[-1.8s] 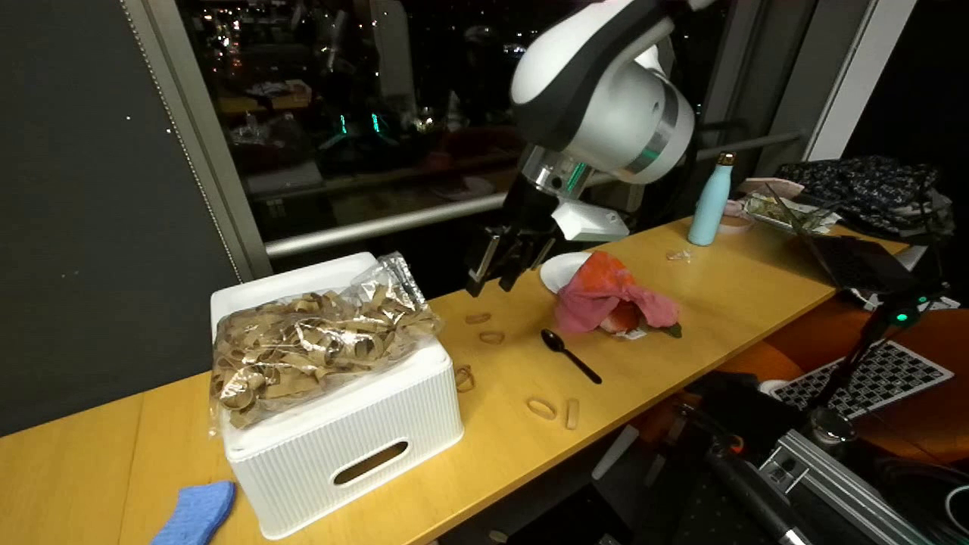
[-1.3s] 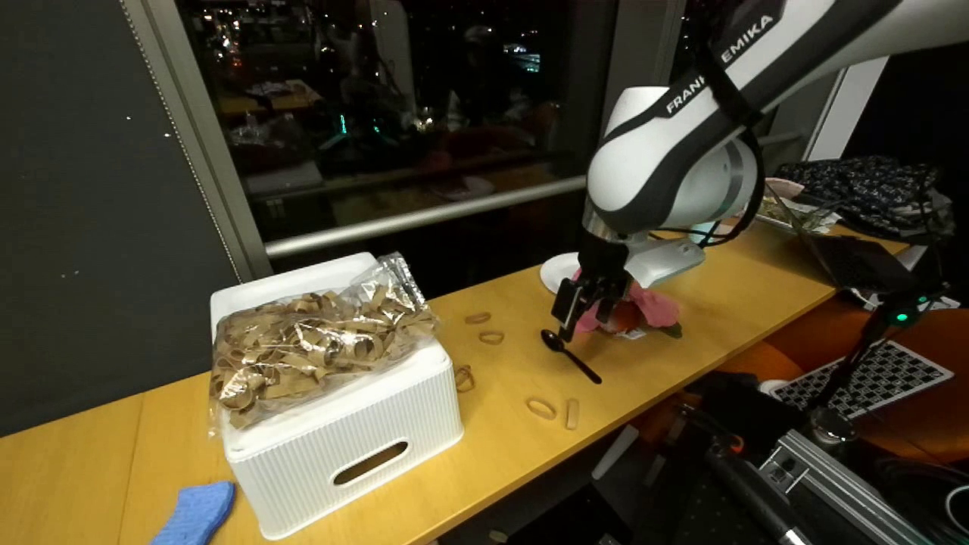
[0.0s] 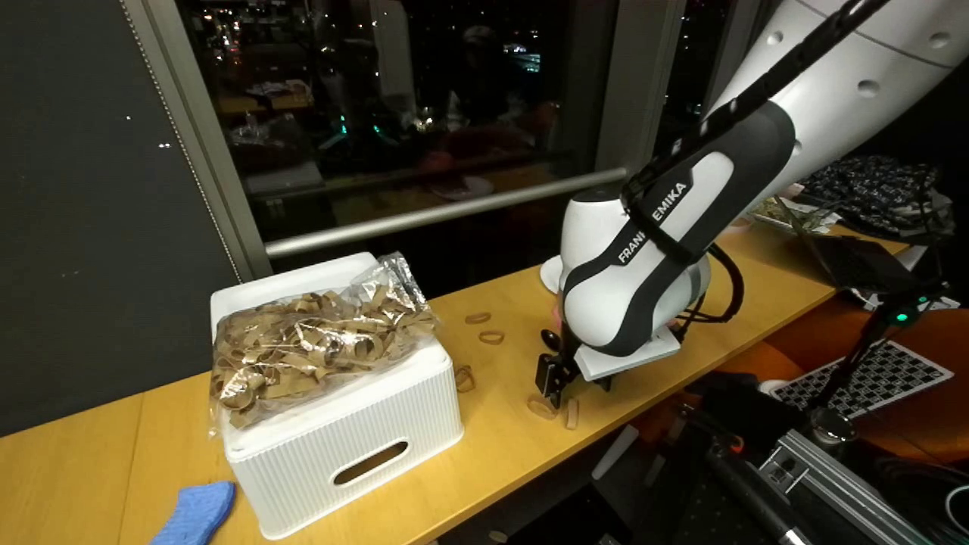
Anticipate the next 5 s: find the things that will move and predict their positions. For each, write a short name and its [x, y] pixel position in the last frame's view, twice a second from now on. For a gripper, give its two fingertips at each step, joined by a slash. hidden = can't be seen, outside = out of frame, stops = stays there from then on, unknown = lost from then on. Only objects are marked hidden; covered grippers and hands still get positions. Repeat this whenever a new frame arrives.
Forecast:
tan rubber band: [541, 407] [541, 407] [541, 407] [541, 403] [537, 396] [515, 366] [484, 363] [472, 371] [481, 372] stops
tan rubber band: [571, 413] [571, 413] [571, 413] [560, 407] [553, 398] [526, 368] [494, 363] [484, 370] [494, 368] stops
gripper: [603, 389]/[557, 405] [594, 397]/[548, 412] [578, 398]/[539, 411] [558, 399]/[545, 404] [546, 395]/[545, 395] [518, 358]/[517, 358] [486, 349]/[485, 350] [478, 364]/[477, 365] [482, 361]/[482, 362] [493, 361]/[493, 362] [482, 363]/[482, 363]

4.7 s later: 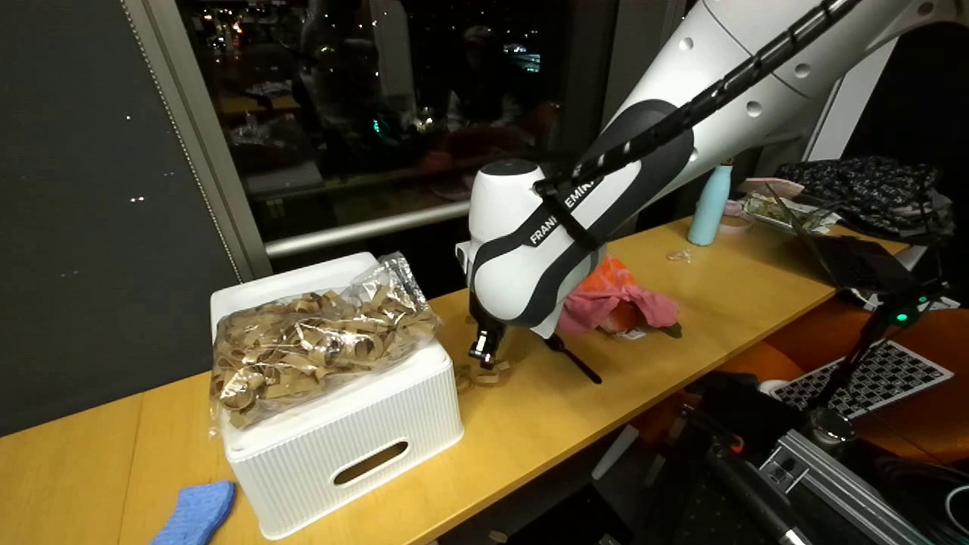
tan rubber band: [483, 377] [479, 376] [475, 376] [472, 377] [471, 378] [472, 378] [471, 377] [469, 375] [478, 362] [495, 331] [498, 292]
tan rubber band: [497, 368] [490, 371] [484, 375] [480, 378] [480, 378] [480, 378] [480, 378] [482, 375] [495, 363] [515, 331] [519, 294]
tan rubber band: [463, 378] [463, 379] [462, 380] [462, 380] [462, 380] [462, 380] [462, 380] [462, 376] [470, 363] [485, 330] [486, 291]
gripper: [488, 365]/[488, 366] [478, 357]/[478, 357] [474, 360]/[474, 361] [470, 354]/[469, 373] [473, 353]/[470, 388] [477, 359]/[474, 391] [471, 368]/[469, 385] [468, 375]/[467, 377] [475, 360]/[475, 362] [511, 327]/[511, 329] [503, 286]/[502, 288]

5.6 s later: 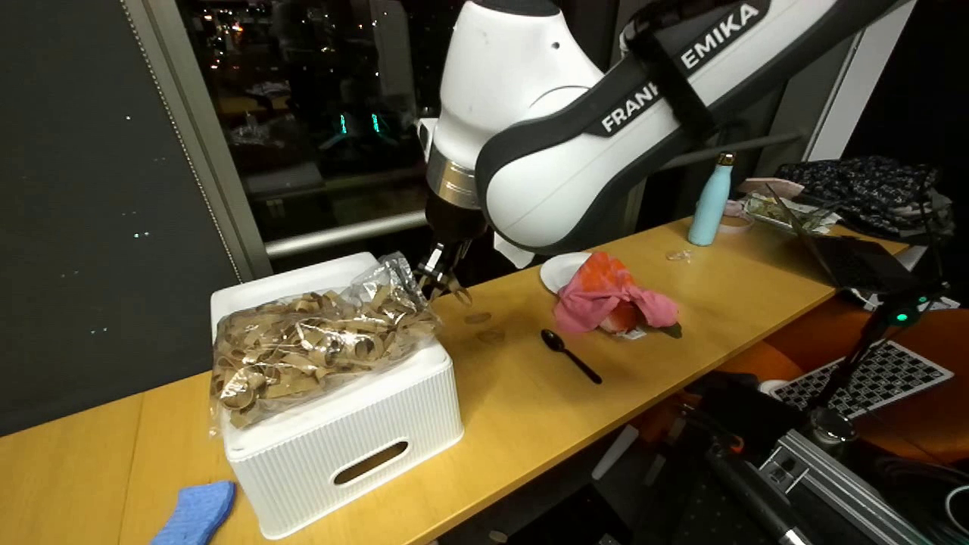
tan rubber band: [438, 289] [416, 300] [422, 292] [421, 293] [409, 297] [395, 301] [380, 306] [383, 307] stops
tan rubber band: [459, 294] [435, 307] [437, 304] [434, 306] [423, 309] [411, 310] [399, 315] [401, 316] stops
tan rubber band: [425, 286] [404, 298] [411, 289] [411, 290] [399, 294] [384, 298] [370, 304] [372, 306] [377, 305] stops
gripper: [440, 281]/[438, 284] [410, 298]/[409, 300] [414, 293]/[412, 295] [418, 295]/[417, 297] [406, 298]/[405, 299] [385, 301]/[384, 302] [369, 308]/[366, 310] [380, 296]/[368, 307] [409, 291]/[398, 300] [431, 284]/[420, 295] [496, 276]/[485, 291]

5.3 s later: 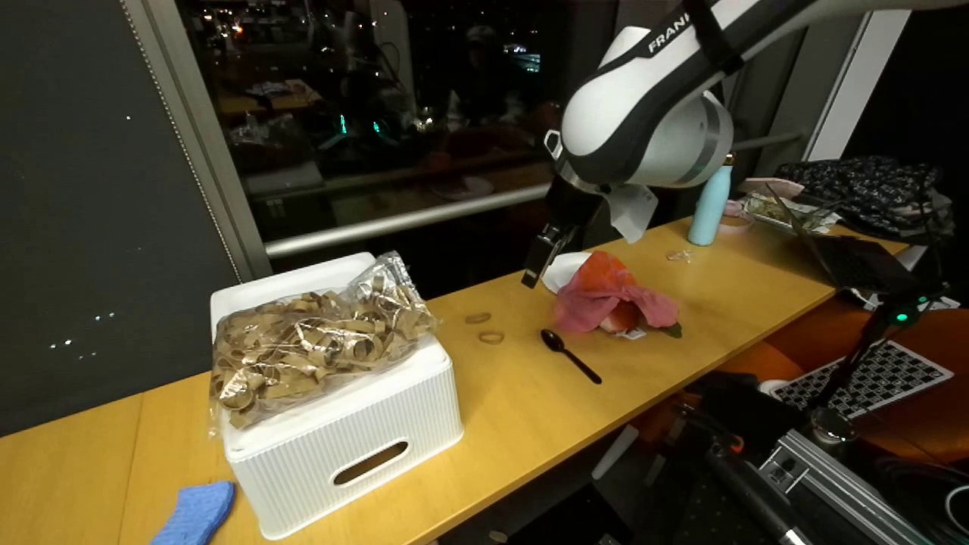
gripper: [546, 263]/[530, 284] [573, 269]/[560, 299] [546, 278]/[540, 306] [523, 287]/[519, 316] [519, 282]/[515, 311] [513, 274]/[515, 303] [496, 270]/[504, 297] [481, 286]/[492, 313] [474, 298]/[485, 325] [472, 307]/[483, 334] [475, 317]/[481, 334]

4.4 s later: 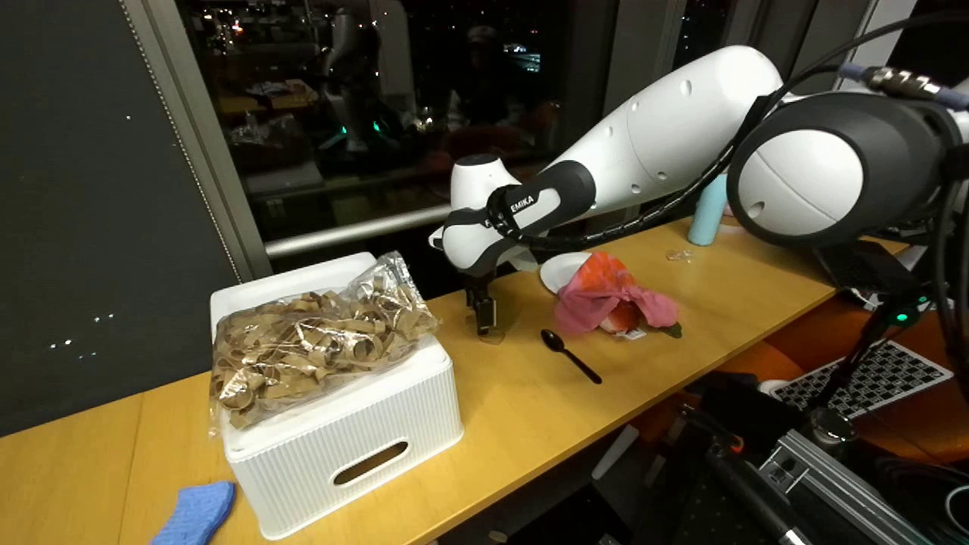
tan rubber band: [491, 336] [484, 332] [480, 325] [476, 307] [471, 288] [455, 281] [431, 290] [415, 305] [408, 308] [409, 314] [411, 318]
tan rubber band: [477, 318] [477, 318] [477, 318] [476, 301] [475, 282] [464, 274] [440, 283] [421, 298] [415, 302] [455, 334] [500, 352]
gripper: [473, 306]/[483, 333] [474, 316]/[482, 335] [477, 321]/[479, 325] [476, 305]/[476, 306] [472, 269]/[471, 270] [461, 268]/[460, 269] [432, 281]/[431, 282] [405, 294]/[405, 295] [393, 299]/[392, 300] [400, 295]/[396, 302] [418, 268]/[411, 284]

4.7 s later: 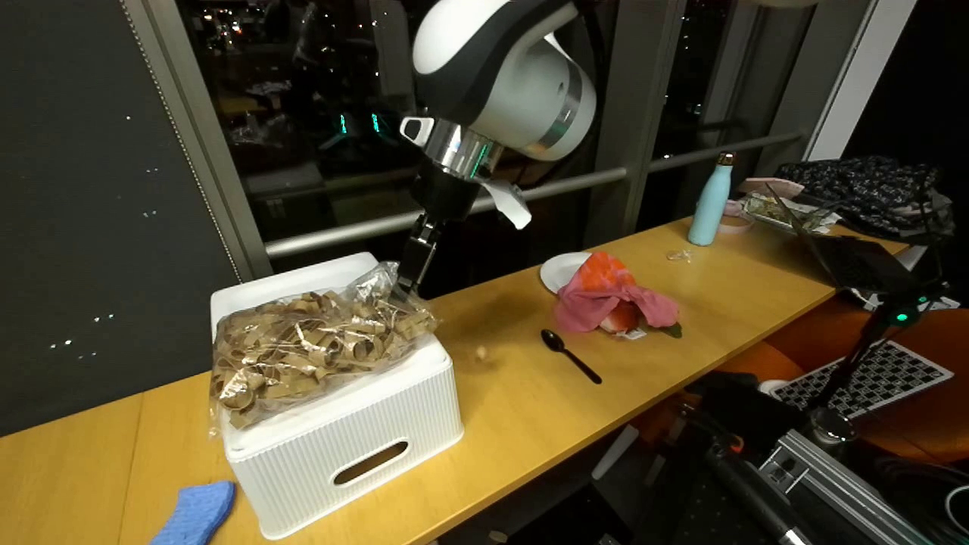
tan rubber band: [481, 354] [516, 350] [550, 347] [550, 347] [550, 347] [550, 347] [550, 347] [550, 347] [550, 347] [550, 348] [550, 359]
gripper: [407, 284]/[401, 298] [432, 259]/[425, 273] [485, 270]/[480, 288] [518, 289]/[510, 312] [506, 287]/[497, 312] [508, 294]/[498, 319] [522, 315]/[514, 342] [530, 337]/[521, 365] [533, 349]/[523, 376] [537, 350]/[529, 374] [537, 361]/[534, 369]

